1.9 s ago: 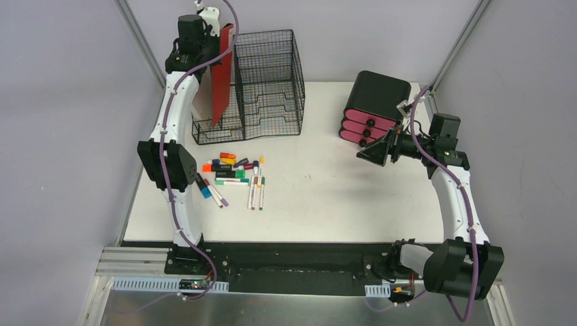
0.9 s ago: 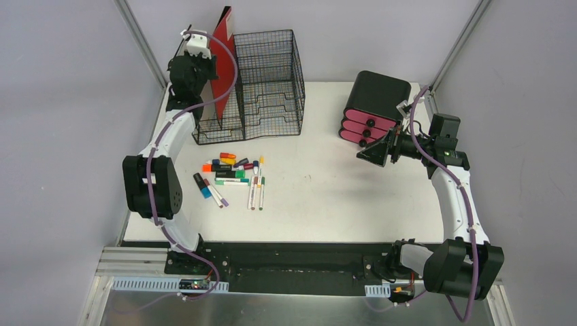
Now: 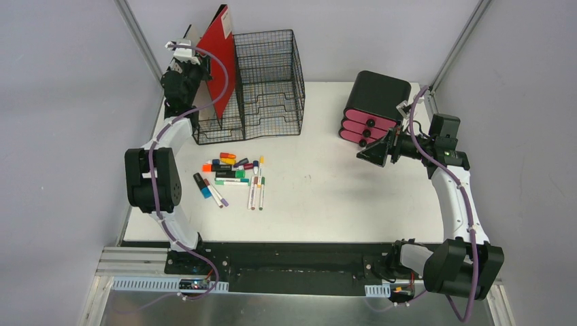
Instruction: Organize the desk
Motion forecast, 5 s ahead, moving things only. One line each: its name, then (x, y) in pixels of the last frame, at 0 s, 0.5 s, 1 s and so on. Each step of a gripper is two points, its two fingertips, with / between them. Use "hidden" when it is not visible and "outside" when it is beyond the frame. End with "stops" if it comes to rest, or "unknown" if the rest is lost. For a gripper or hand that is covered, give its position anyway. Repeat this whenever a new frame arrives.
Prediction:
red folder: (219, 61) (218, 60) (219, 61) (222, 70) stops
robot's left gripper: (209, 51)/(210, 51) (210, 49)/(211, 49) (211, 49)/(211, 49) (214, 61)/(215, 61) (204, 66)/(225, 69) (190, 94)/(213, 86) (215, 124)/(230, 112) (229, 145)/(243, 134) (245, 151)/(263, 147) (238, 148)/(259, 150) (239, 149)/(259, 151)
robot's right gripper: (358, 154)/(366, 146) (358, 154)/(366, 146) (358, 154)/(366, 146) (358, 154)/(366, 146) (358, 154)/(366, 147) (358, 154)/(366, 147) (358, 155)/(367, 147) (358, 155)/(368, 147) (358, 155)/(369, 148) (368, 152)/(381, 146) (372, 151)/(384, 150)

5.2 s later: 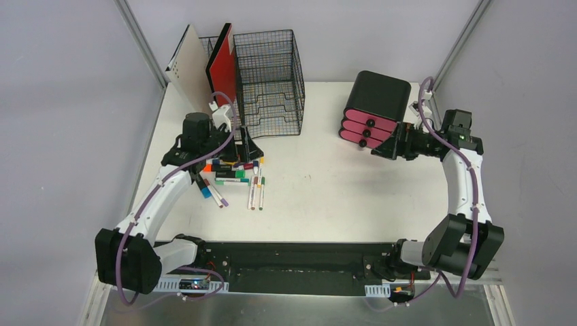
robot's left gripper: (244, 151)/(263, 152) (240, 148)/(259, 148) (237, 146)/(256, 146) (235, 146)/(254, 145) (236, 150)/(256, 148) stops
robot's right gripper: (373, 151)/(386, 151) (372, 146)/(384, 144) (377, 130)/(388, 139) (385, 122)/(394, 137) (382, 123)/(391, 136) (382, 123)/(391, 136) (365, 127)/(373, 137) (372, 117)/(377, 126) (369, 118)/(373, 126) (370, 125)/(373, 130) (365, 137)/(369, 142)

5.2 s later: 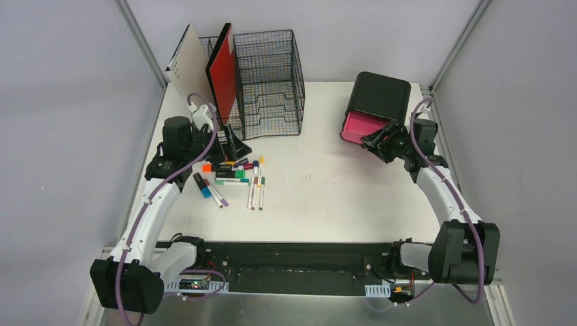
white marker with green cap: (261, 194) (261, 194) (261, 194) (261, 194) (261, 194) (261, 194) (261, 194) (261, 194) (262, 194) (265, 194) (273, 194)
robot's left gripper: (232, 149)/(251, 148) (233, 149)/(252, 148) (239, 149)/(256, 148) (238, 150)/(254, 145) (254, 172)/(276, 172) (260, 176)/(283, 180) (261, 184)/(280, 188) (262, 187)/(273, 189) (260, 190)/(271, 192) (264, 192)/(268, 192) (273, 194)/(274, 194)
robot's right gripper: (362, 138)/(369, 147) (359, 137)/(371, 146) (360, 153)/(372, 151) (361, 165)/(373, 155) stops

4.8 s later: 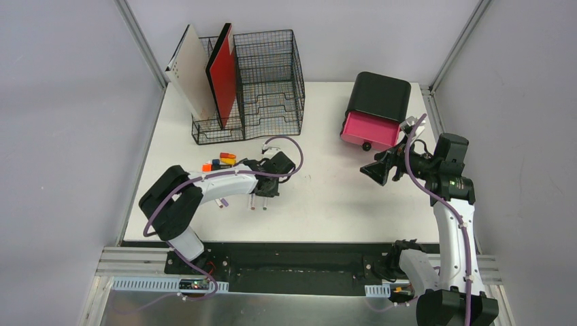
white marker with green cap: (267, 194) (290, 188) (318, 171) (336, 157) (342, 155) (348, 154) (353, 154) (364, 140) (375, 123) hidden hidden
robot's left gripper: (268, 192)/(268, 192) (292, 187)/(293, 187) (320, 169)/(321, 169) (341, 158)/(341, 159) (350, 157)/(350, 157) (351, 151)/(351, 152) (351, 152)/(354, 153) (322, 137)/(335, 142) (283, 148)/(301, 168) (266, 156)/(284, 179) (263, 154)/(282, 177)
robot's right gripper: (361, 168)/(374, 156) (358, 167)/(371, 155) (357, 167)/(366, 155) (346, 169)/(353, 160) (346, 165)/(353, 159) (346, 165)/(351, 161) (349, 165)/(349, 165) (364, 155)/(365, 155) (388, 132)/(389, 131) (382, 135)/(386, 132) (379, 137)/(393, 127)

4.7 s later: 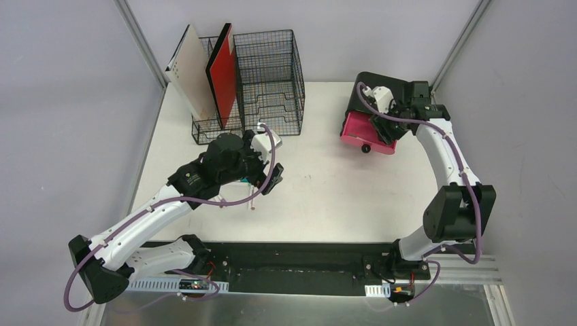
all-white marker: (251, 193) (251, 193) (251, 193) (251, 193) (251, 193) (251, 193) (251, 193) (251, 192) (251, 192) (257, 191) (301, 187)
robot's left gripper: (264, 154)/(282, 177) (261, 155)/(282, 175) (248, 180)/(271, 187) (249, 189)/(259, 190) (249, 196)/(257, 197) (250, 196)/(256, 196) (248, 191)/(252, 191) (247, 194)/(251, 195) (251, 193)/(253, 193) (254, 187)/(254, 187) (297, 187)/(298, 187)
robot's right gripper: (380, 138)/(390, 129) (371, 161)/(385, 149) (369, 176)/(382, 165) (371, 176)/(385, 164) (372, 176)/(386, 164) (371, 178)/(385, 166) (371, 178)/(385, 166) (371, 178)/(385, 166) (371, 179)/(384, 166) (365, 182)/(377, 169) (355, 185)/(361, 171)

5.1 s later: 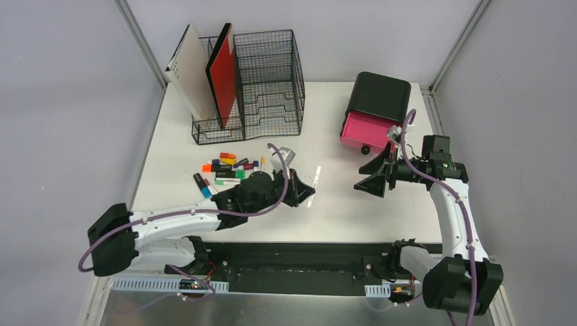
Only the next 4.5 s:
all-white marker: (314, 186) (347, 174) (356, 166) (358, 165) (358, 166) (369, 160) (379, 135) (376, 132) hidden hidden
robot's left gripper: (313, 188)/(314, 189) (350, 173)/(351, 173) (358, 168)/(359, 168) (357, 166)/(360, 168) (322, 166)/(343, 184) (259, 187)/(281, 204) (250, 184)/(275, 198) stops
robot's right gripper: (354, 185)/(359, 171) (353, 184)/(357, 169) (352, 183)/(355, 172) (352, 179)/(352, 179) (356, 181)/(357, 181) (372, 172)/(372, 171) (385, 147)/(386, 147) (386, 136)/(388, 133) (377, 138)/(393, 127) (366, 172)/(382, 158)

